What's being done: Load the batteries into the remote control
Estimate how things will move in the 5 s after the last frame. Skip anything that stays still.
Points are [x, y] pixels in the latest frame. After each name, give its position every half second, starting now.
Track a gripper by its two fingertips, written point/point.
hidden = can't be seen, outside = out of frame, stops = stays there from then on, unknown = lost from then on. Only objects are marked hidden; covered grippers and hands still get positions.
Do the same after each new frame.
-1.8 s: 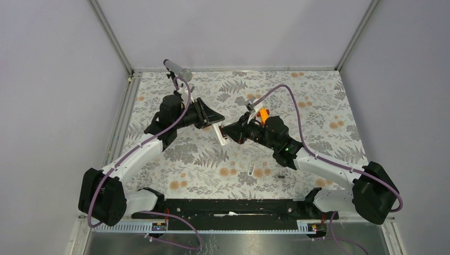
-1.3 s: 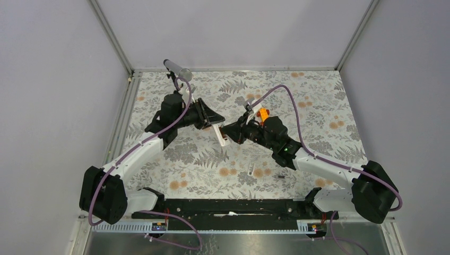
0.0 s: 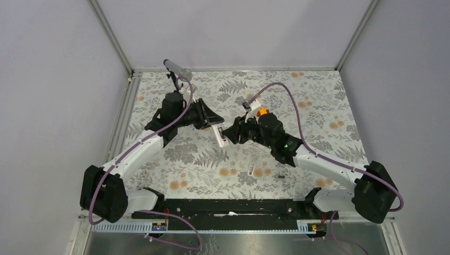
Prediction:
white remote control: [219, 132] [215, 132] [213, 135] [214, 144] [205, 142] [197, 138] [197, 138] [204, 139] [217, 137] stops
small dark battery: [221, 132] [218, 132] [217, 137] [219, 148] [231, 152] [239, 155] [242, 156] hidden [232, 133] [224, 136] [223, 139]
robot's left gripper: [221, 121]/[223, 119] [219, 124]/[221, 123] [215, 124]/[218, 124] [215, 136]/[219, 137] [210, 133]/[214, 134] [193, 128]/[197, 127] [193, 126]/[197, 126] [201, 128]/[205, 127] [222, 126]/[224, 126] [223, 127]/[226, 126] [224, 130]/[227, 128]
robot's right gripper: [223, 131]/[229, 128] [222, 132]/[229, 129] [227, 134]/[234, 134] [235, 145]/[242, 145] [232, 150]/[239, 150] [237, 151]/[246, 152] [243, 155]/[247, 155] [245, 151]/[245, 151] [233, 129]/[233, 129] [224, 133]/[224, 133] [224, 135]/[224, 135]

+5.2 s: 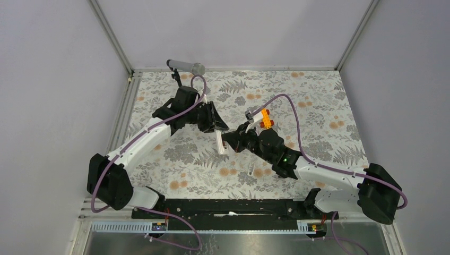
white remote control: [219, 139] [219, 139] [219, 139] [220, 139] [220, 132] [220, 124] [220, 122] [222, 124] [223, 125] stops
small dark battery: [223, 139] [223, 139] [223, 139] [223, 139] [223, 132] [222, 124] [223, 122] [224, 123] [226, 124] stops
robot's left gripper: [225, 129]/[227, 128] [224, 129]/[227, 127] [224, 129]/[227, 128] [224, 129]/[227, 127] [223, 123]/[226, 121] [220, 113]/[223, 111] [218, 108]/[221, 106] [220, 112]/[222, 110] [222, 113]/[224, 110] [224, 115]/[226, 113] [224, 115]/[226, 113]
robot's right gripper: [223, 135]/[223, 135] [223, 136]/[224, 135] [223, 138]/[226, 137] [222, 135]/[232, 131] [228, 129]/[243, 134] [230, 120]/[234, 135] [230, 119]/[231, 135] [227, 116]/[226, 133] [225, 117]/[224, 134] stops

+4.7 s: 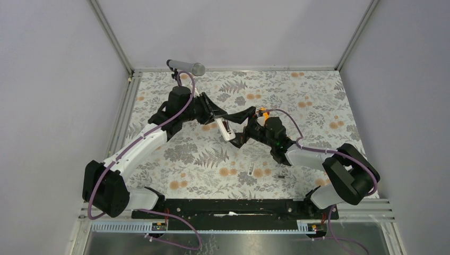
white remote control: [224, 127] [224, 127] [225, 126] [224, 125] [221, 129] [216, 133] stops
small dark battery: [226, 127] [226, 127] [227, 126] [226, 125] [223, 129] [217, 133] stops
robot's left gripper: [224, 115]/[226, 113] [224, 115]/[226, 113] [223, 114]/[226, 112] [223, 113]/[225, 111] [223, 116]/[225, 114] [220, 118]/[222, 119] [217, 121]/[219, 122] stops
robot's right gripper: [223, 116]/[223, 133] [222, 118]/[221, 131] [222, 118]/[221, 127] [222, 119]/[221, 125] [224, 117]/[221, 131] [232, 132]/[234, 139] [249, 146]/[258, 148] [258, 168]/[266, 168] [274, 171]/[287, 174] [275, 171]/[282, 177] [278, 174]/[283, 181]

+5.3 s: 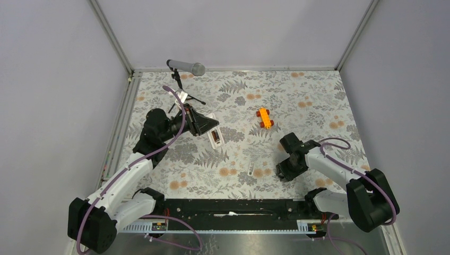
white remote control: [215, 131] [220, 137] [231, 149] [244, 154] [248, 149] [250, 147] [250, 147] [250, 147] [249, 141] [248, 135] [251, 133]
small dark battery: [216, 136] [220, 142] [231, 153] [244, 157] [248, 151] [250, 148] [250, 149] [250, 149] [249, 142] [248, 136] [251, 134]
small dark battery: [280, 177] [278, 169] [273, 154] [261, 147] [255, 147] [252, 149] [252, 149] [252, 149] [251, 142] [250, 136] hidden
robot's left gripper: [216, 120]/[218, 121] [216, 120]/[218, 121] [236, 141]/[238, 142] [249, 146]/[251, 145] [255, 140]/[256, 138] [257, 137]/[258, 135] [257, 139]/[257, 137] [256, 139]/[257, 137] [256, 134]/[256, 132] [255, 126]/[254, 123] [256, 124]/[256, 121]
robot's right gripper: [278, 174]/[282, 180] [279, 174]/[279, 174] [274, 154]/[274, 154] [262, 146]/[262, 146] [252, 145]/[252, 145] [252, 150]/[253, 150] [251, 150]/[252, 151] [250, 150]/[252, 151] [247, 141]/[253, 144] [251, 136]/[262, 139] [248, 138]/[258, 142]

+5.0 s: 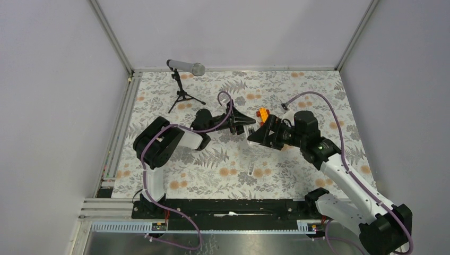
white remote control: [251, 133] [250, 134] [250, 134] [250, 134] [250, 136] [249, 137] [249, 137] [248, 137] [245, 139] stops
small dark battery: [251, 134] [250, 135] [250, 135] hidden hidden [248, 137] [248, 137] [247, 138] [244, 141] [243, 144] [244, 144]
robot's left gripper: [256, 124]/[256, 121] [255, 125]/[255, 122] [255, 125]/[255, 121] [255, 124]/[255, 121] [255, 125]/[255, 122] [254, 125]/[254, 123] [254, 125]/[254, 123] [254, 126]/[253, 124] [249, 128]/[249, 126] [249, 131]/[249, 130] [250, 132]/[251, 130]
robot's right gripper: [248, 138]/[259, 142] [248, 136]/[257, 141] [248, 136]/[255, 141] [246, 135]/[252, 142] [245, 136]/[251, 145] [246, 134]/[252, 140] stops

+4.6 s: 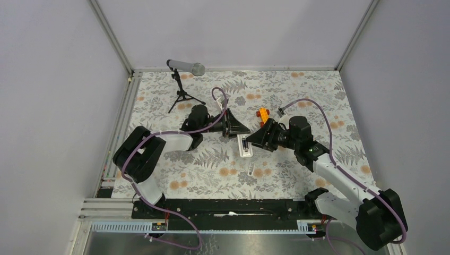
white remote control: [244, 143] [245, 143] [238, 141] [230, 144] [224, 144] [218, 140] [213, 139] stops
small dark battery: [243, 144] [244, 144] [238, 143] [230, 146] [224, 145] [218, 140] [214, 140] stops
small dark battery: [246, 144] [247, 144] [240, 142] [232, 145] [226, 145] [220, 140] [216, 139] stops
white battery cover: [251, 169] [251, 169] [251, 169] [251, 169] [251, 169] [246, 166] [245, 161] stops
robot's left gripper: [249, 132]/[250, 130] [250, 132]/[251, 130] [245, 129]/[246, 128] [231, 135]/[233, 134] [226, 132]/[228, 131] [219, 127]/[220, 126] [213, 127]/[215, 126] stops
robot's right gripper: [246, 139]/[252, 142] [247, 139]/[249, 141] [247, 134]/[256, 141] [264, 157]/[264, 157] [261, 168]/[261, 168] [246, 169]/[246, 169] [233, 151]/[239, 152] [238, 150]/[249, 149] [240, 158]/[252, 156] [240, 168]/[251, 164] [242, 167]/[253, 159]

